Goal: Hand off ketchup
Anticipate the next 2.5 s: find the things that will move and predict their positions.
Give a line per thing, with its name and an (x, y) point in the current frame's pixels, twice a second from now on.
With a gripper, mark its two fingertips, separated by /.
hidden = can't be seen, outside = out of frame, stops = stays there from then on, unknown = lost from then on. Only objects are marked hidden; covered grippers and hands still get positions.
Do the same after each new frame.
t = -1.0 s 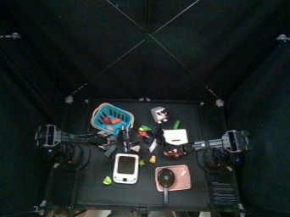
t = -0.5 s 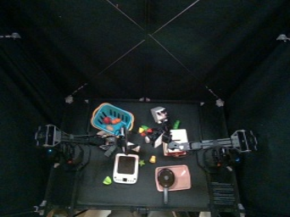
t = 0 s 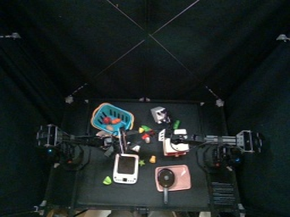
red toy ketchup bottle: (146, 136) (149, 136) (148, 139) (149, 142) stops
left gripper: (142, 142)/(139, 132) (140, 147)/(138, 140) (146, 148)/(144, 143) (147, 150)/(145, 145) (148, 150)/(145, 146) (149, 148)/(146, 145)
right gripper: (147, 135)/(147, 132) (150, 133)/(149, 130) (149, 137)/(148, 134) (149, 140)/(148, 138) stops

